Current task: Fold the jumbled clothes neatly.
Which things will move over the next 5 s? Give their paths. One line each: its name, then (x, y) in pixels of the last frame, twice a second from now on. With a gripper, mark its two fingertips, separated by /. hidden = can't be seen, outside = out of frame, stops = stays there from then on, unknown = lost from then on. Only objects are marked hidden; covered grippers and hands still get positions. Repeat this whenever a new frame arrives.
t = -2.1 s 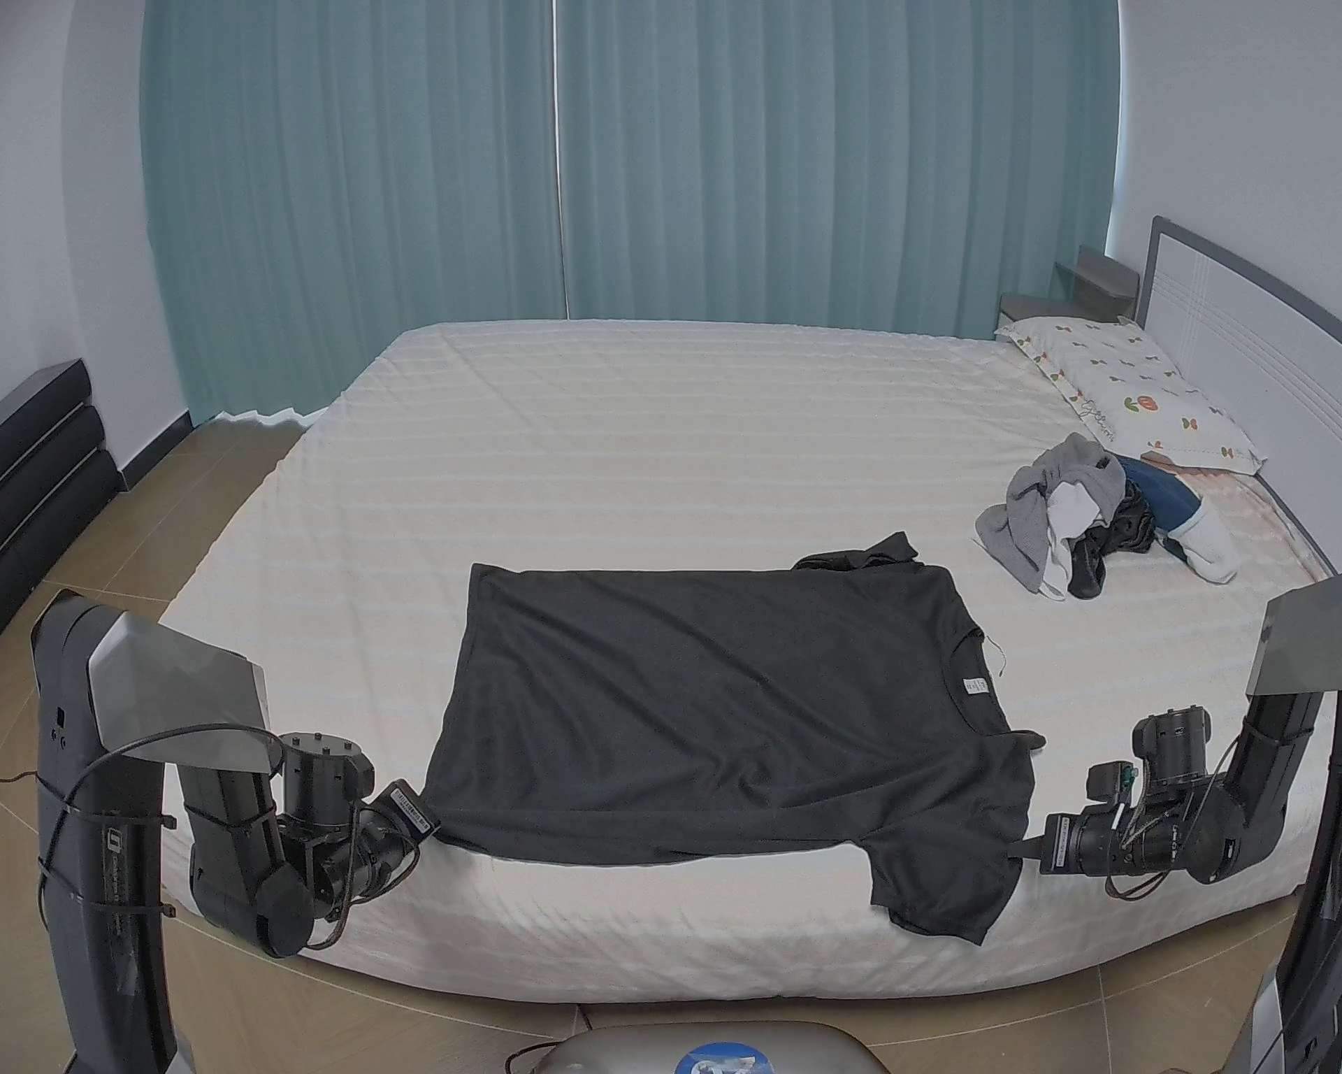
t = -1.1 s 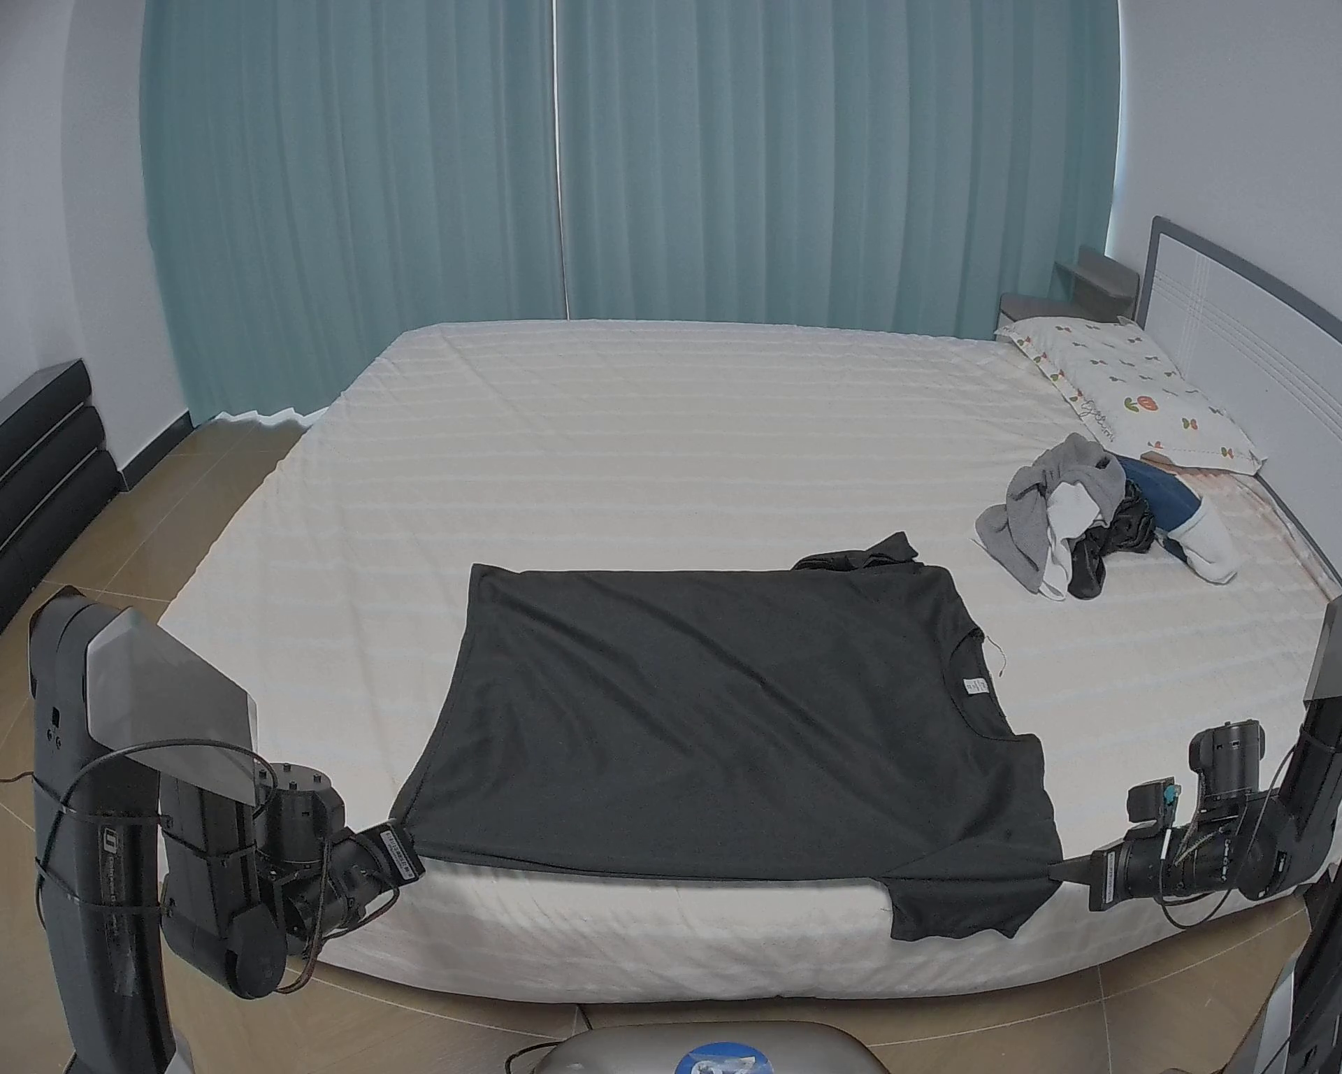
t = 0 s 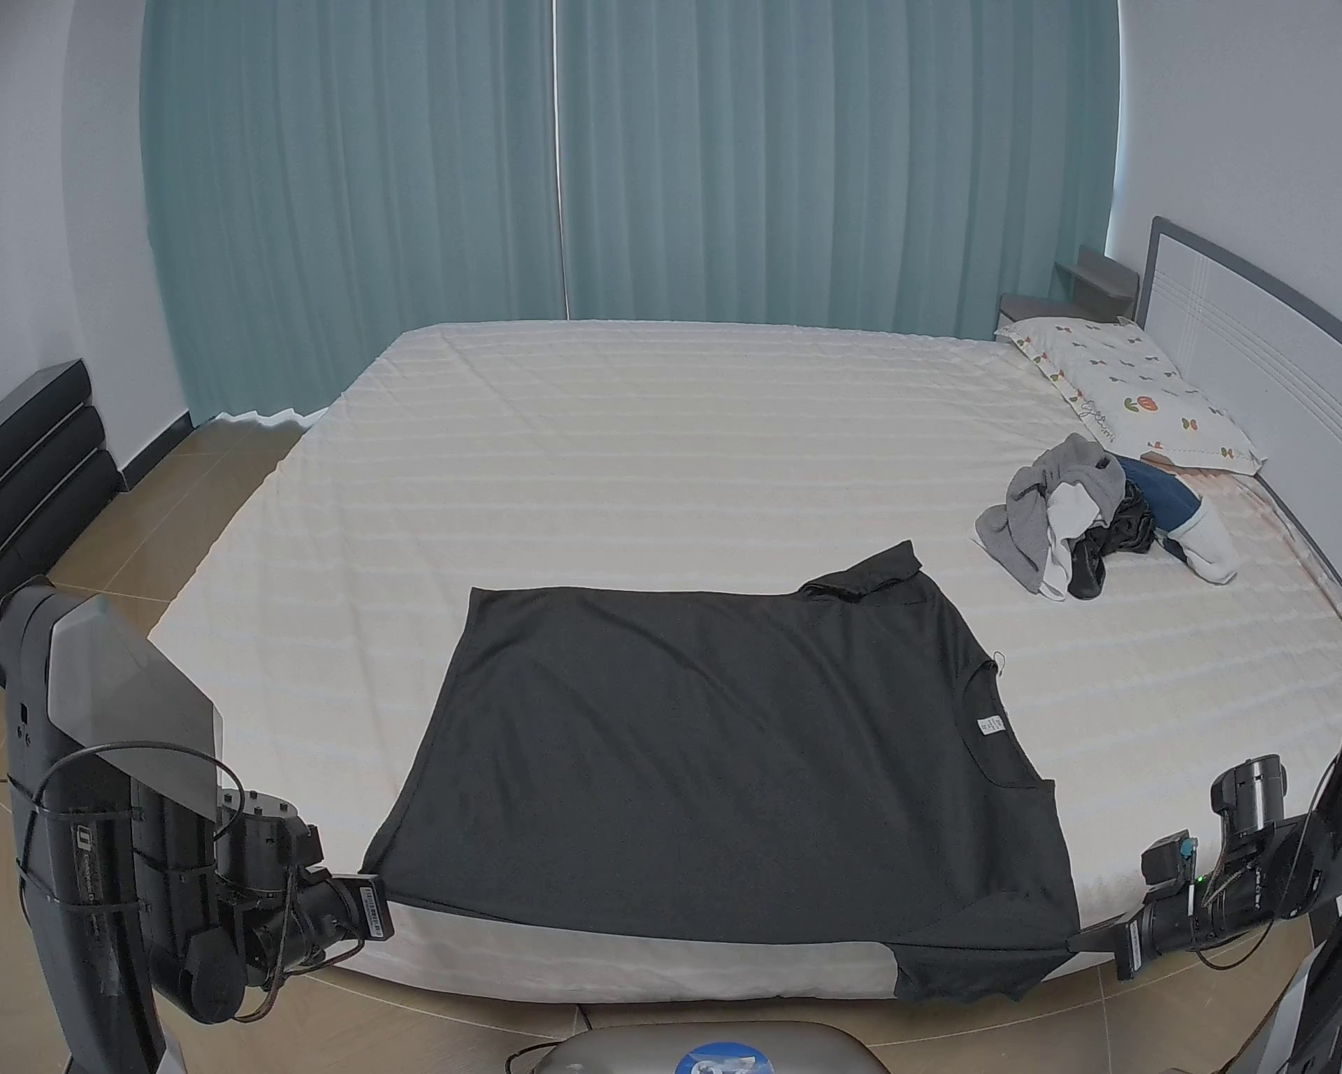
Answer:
black T-shirt: (734, 772) (736, 802) (736, 794) (731, 767) (730, 759) (730, 759) (728, 755) (730, 751) (728, 751) (728, 754) (729, 770)
robot's left gripper: (366, 879)/(372, 879) (354, 916)/(360, 917) (352, 919)/(358, 920) (380, 802)/(385, 800) (391, 781)/(396, 778) (374, 835)/(379, 833) (384, 789)/(388, 786) (410, 773)/(413, 769) (422, 749)/(426, 744) (402, 783)/(450, 711) (386, 781)/(423, 702)
robot's right gripper: (1074, 934)/(1077, 932) (1090, 941)/(1093, 938) (1102, 917)/(1105, 915) (1092, 835)/(1095, 835) (1067, 751)/(1070, 752) (1074, 768)/(1077, 769) (1071, 757)/(1073, 758) (1033, 725)/(1036, 726) (1015, 725)/(1020, 728) (986, 696)/(1033, 740) (997, 687)/(1040, 739)

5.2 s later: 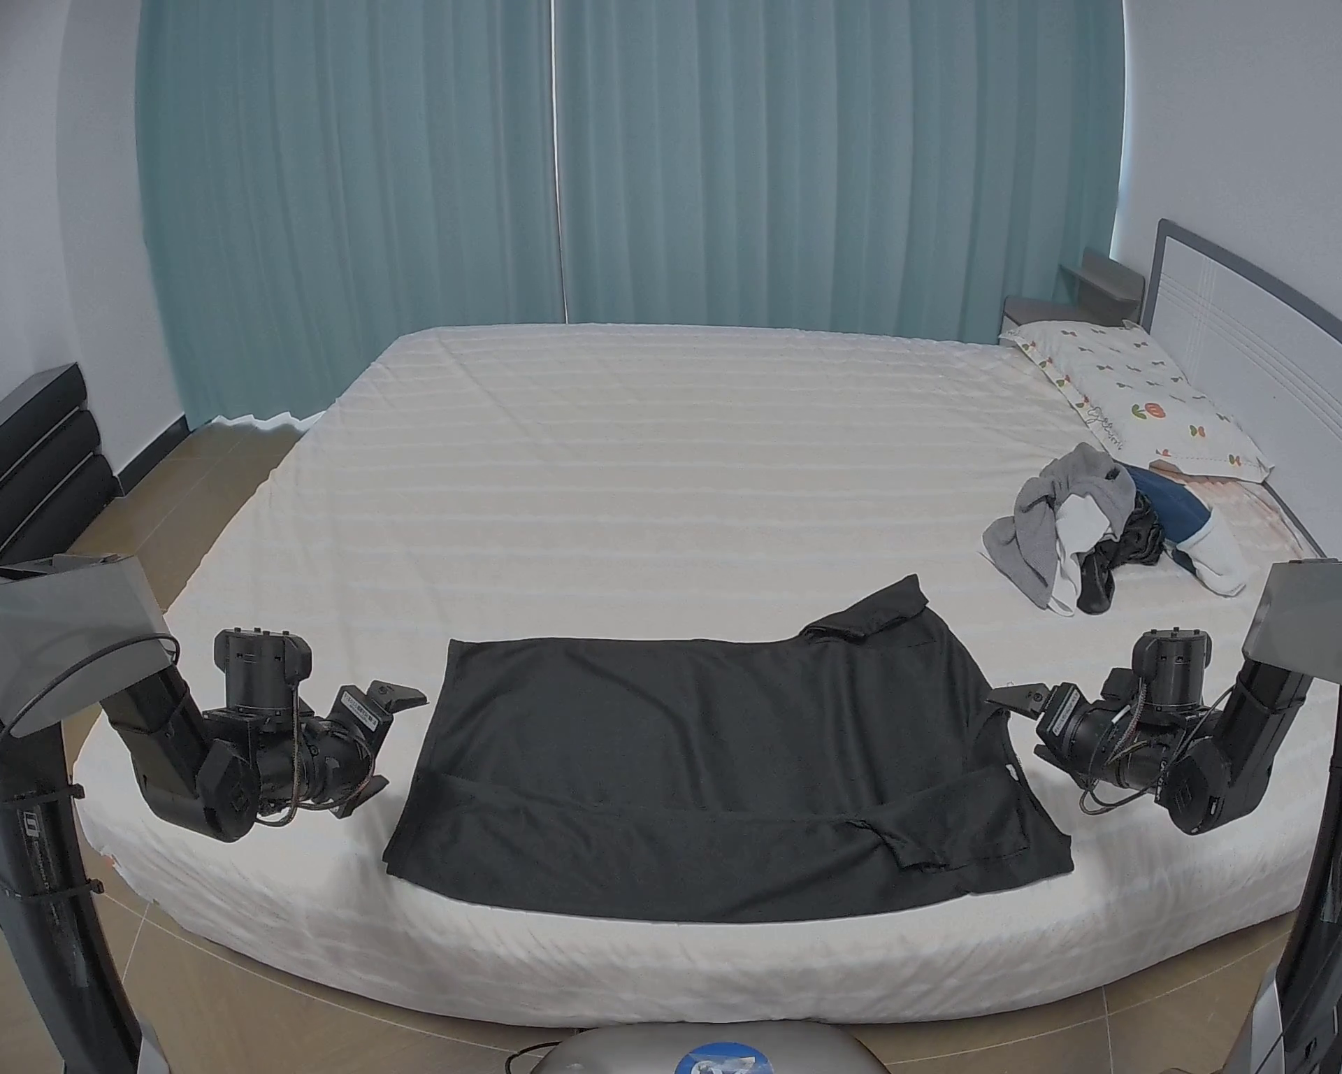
black T-shirt: (730, 776) (730, 810) stops
robot's left gripper: (384, 776)/(421, 698) (386, 775)/(441, 711) (399, 801)/(470, 758) (398, 820)/(473, 784) (418, 802)/(431, 796) (404, 797)/(408, 794) (409, 805)/(413, 803) (412, 810)/(416, 808) (412, 809)/(416, 807) (407, 791)/(411, 788) (410, 792)/(414, 789)
robot's right gripper: (995, 689)/(1039, 740) (985, 701)/(1033, 747) (991, 698)/(1047, 738) (993, 730)/(1047, 769) (991, 742)/(1046, 780) (990, 742)/(1045, 780) (977, 750)/(1034, 782) (968, 767)/(1025, 794) (1003, 784)/(1006, 785) (1018, 768)/(1021, 770) (1015, 774)/(1018, 775)

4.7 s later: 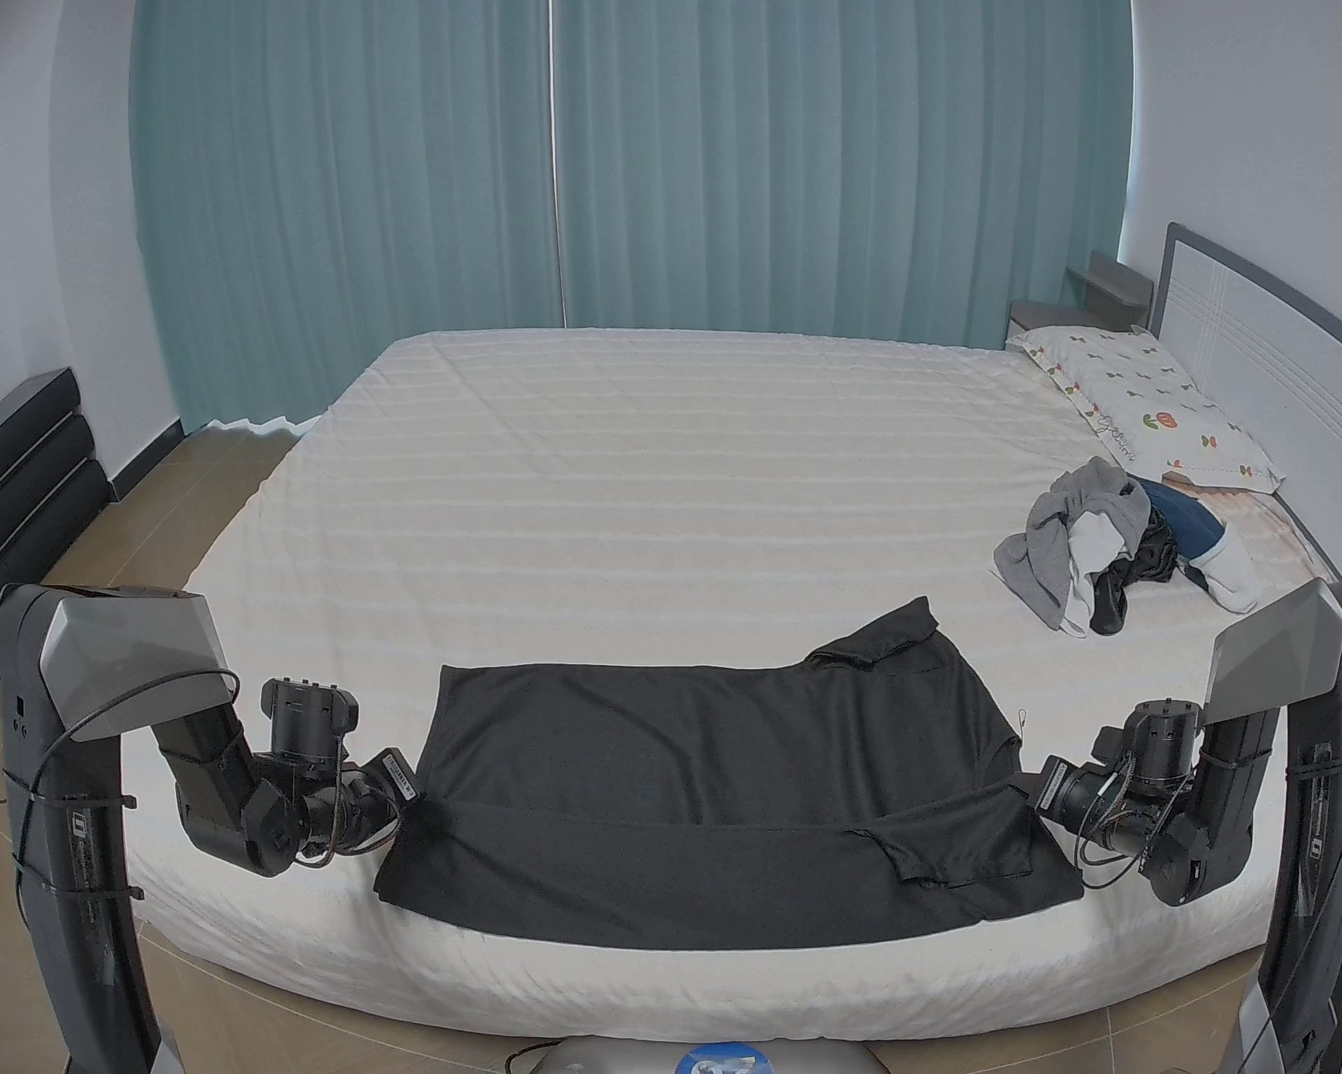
black T-shirt: (730, 801) (730, 801) (730, 801) (729, 788) (728, 763) (728, 743) stops
robot's left gripper: (408, 791)/(411, 788) (395, 803)/(430, 778) (383, 794)/(444, 746) (404, 825)/(463, 779) stops
robot's right gripper: (1020, 769)/(1023, 770) (1004, 772)/(1023, 782) (995, 746)/(1047, 781) (962, 772)/(1017, 806) (943, 757)/(990, 809) (919, 742)/(966, 801) (910, 752)/(961, 808) (912, 756)/(964, 816) (906, 761)/(956, 818) (933, 785)/(936, 788) (939, 804)/(942, 807)

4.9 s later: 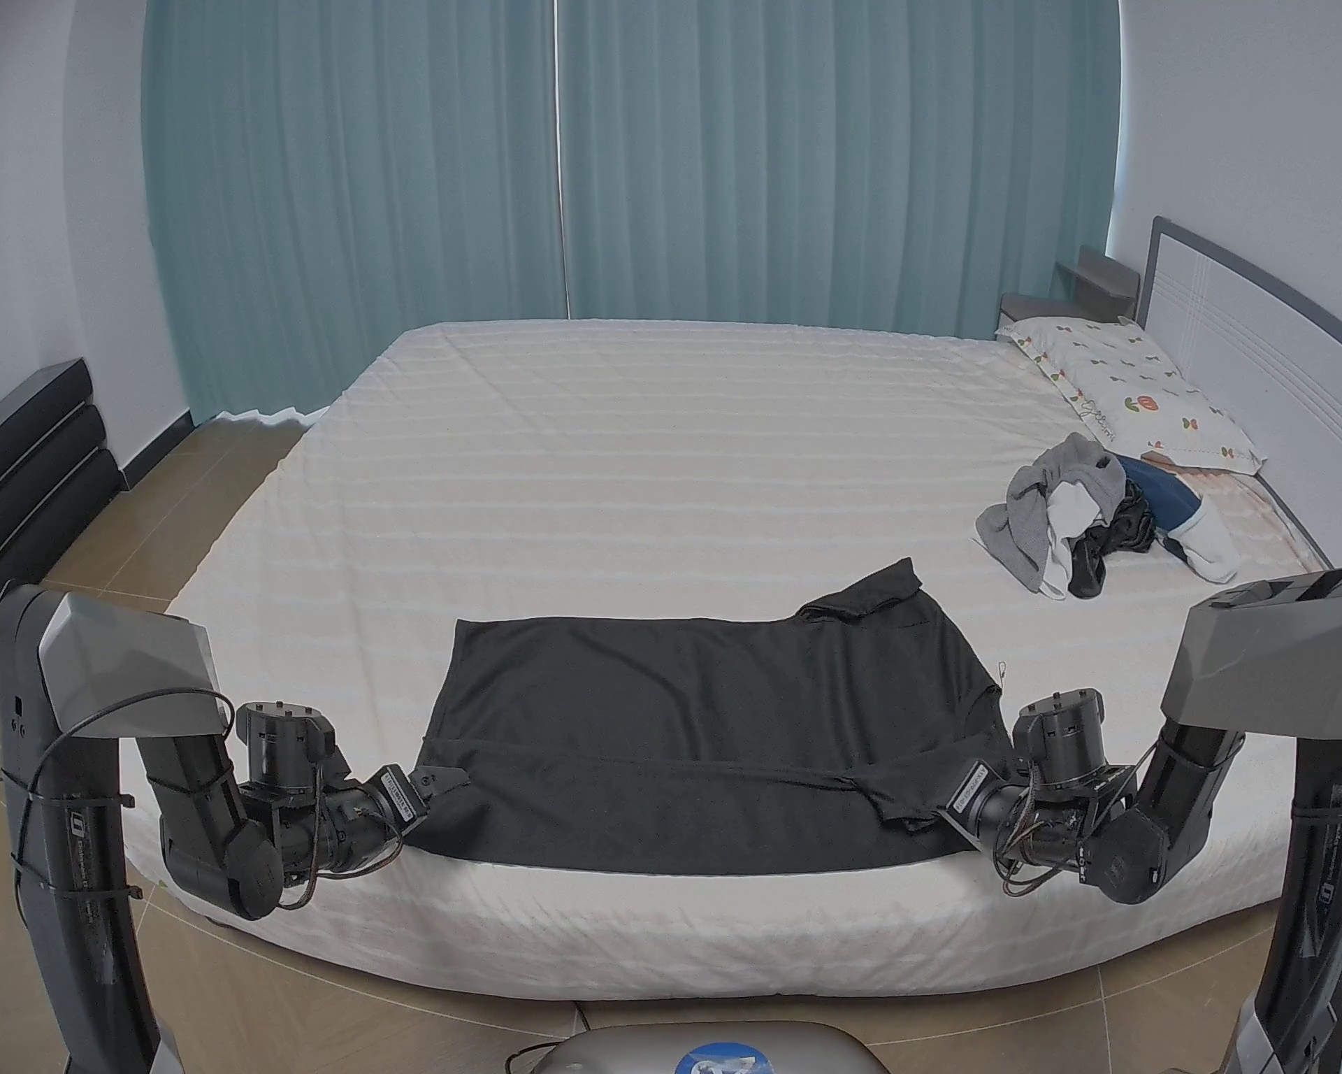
black T-shirt: (728, 743) (728, 743) (728, 743) (728, 743) (728, 743) (728, 743) (728, 751) (730, 790) (734, 814) (722, 821) (716, 826)
robot's left gripper: (406, 822)/(464, 776) (405, 822)/(464, 776) (406, 822)/(464, 776) (406, 823)/(465, 777) (406, 823)/(465, 777) (406, 823)/(465, 776) (404, 805)/(455, 749) (403, 799)/(454, 742) (404, 798)/(454, 741) (398, 780)/(448, 723) (398, 692)/(453, 635)
robot's right gripper: (938, 798)/(942, 801) (935, 810)/(956, 826) (955, 755)/(1014, 808) (960, 764)/(1000, 801) (992, 773)/(995, 776) (991, 767)/(1011, 784) (987, 725)/(1042, 777) (985, 726)/(1040, 778) (983, 730)/(1038, 781) (982, 730)/(1038, 781) (976, 738)/(1032, 788)

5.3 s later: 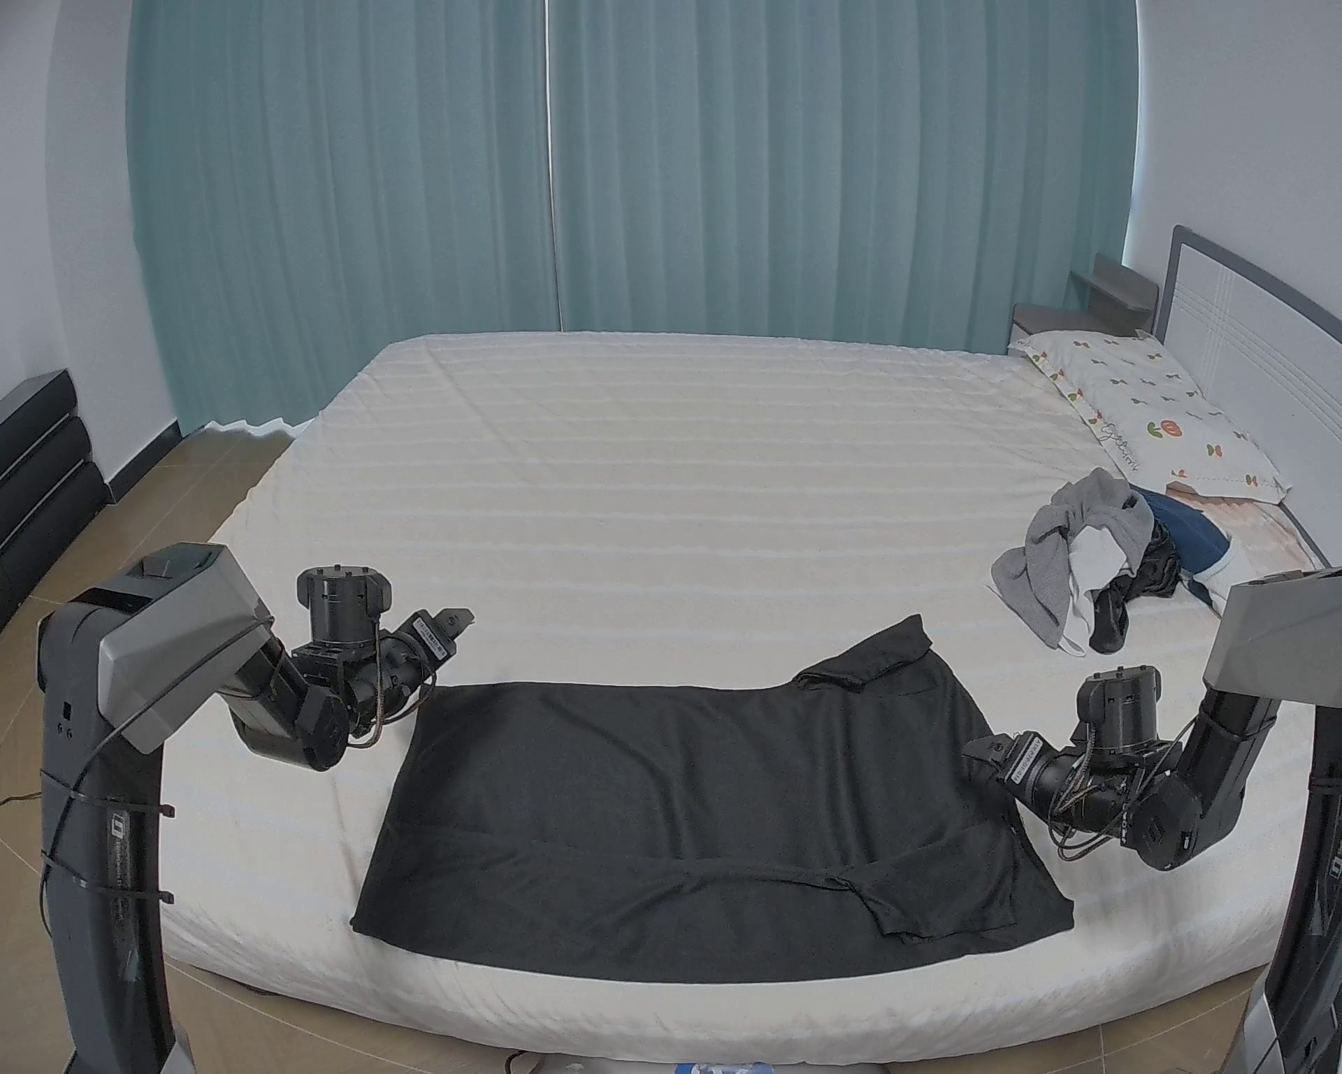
robot's left gripper: (410, 668)/(469, 616) (418, 697)/(477, 650) (440, 680)/(443, 677) (426, 677)/(429, 674) (426, 679)/(429, 676) (427, 680)/(429, 676) (426, 679)/(429, 676) (417, 663)/(420, 660) (404, 649)/(407, 645) (391, 641)/(393, 637) (388, 637)/(390, 633)
robot's right gripper: (972, 741)/(1029, 790) (963, 746)/(1021, 794) (955, 725)/(1013, 776) (923, 642)/(979, 699) (943, 639)/(992, 682) (928, 648)/(976, 687) (955, 661)/(957, 663) (971, 646)/(973, 648) (983, 638)/(985, 640) (998, 622)/(1000, 624) (1002, 636)/(1005, 638)

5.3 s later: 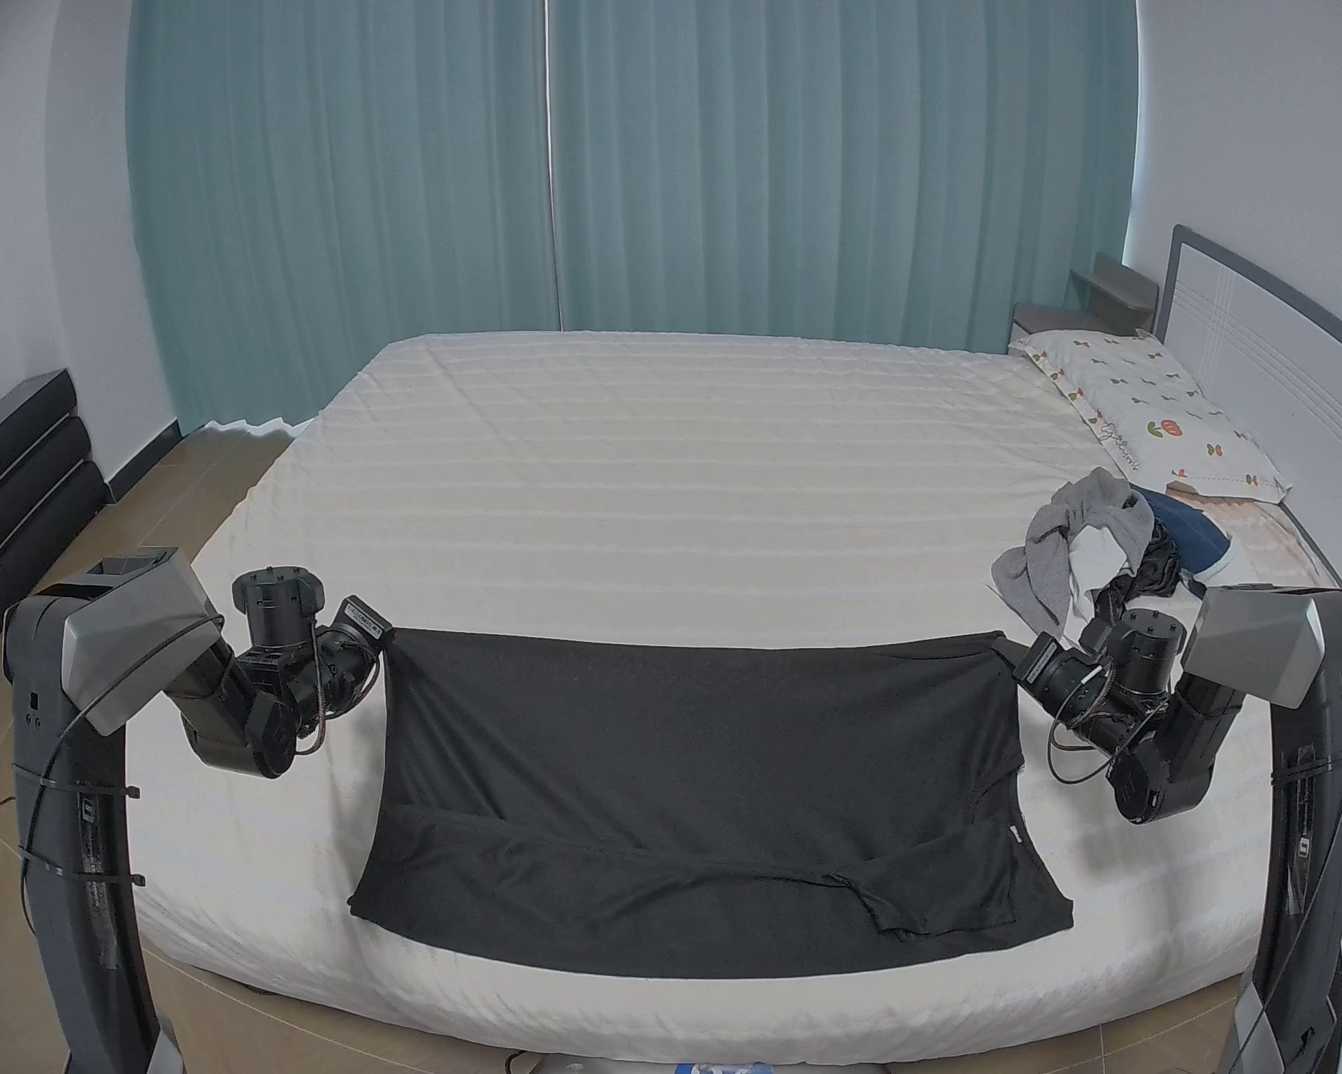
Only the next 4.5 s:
black T-shirt: (707, 803) (708, 810) (709, 814) (710, 821) (713, 829) (715, 837) (717, 847) (719, 858) stops
robot's left gripper: (383, 630)/(385, 626) (388, 638)/(390, 634) (383, 646)/(385, 643) (385, 654)/(387, 651) (377, 664)/(379, 660) (374, 704)/(376, 702) (380, 767)/(383, 766) (381, 788)/(385, 788) (375, 802)/(379, 802) (376, 821)/(380, 820)
robot's right gripper: (1004, 635)/(1006, 637) (997, 638)/(1000, 640) (1011, 645)/(1013, 648) (999, 662)/(1001, 664) (1006, 679)/(1008, 681) (1012, 724)/(1015, 726) (1014, 792)/(1017, 792) (1020, 815)/(1023, 814) stops

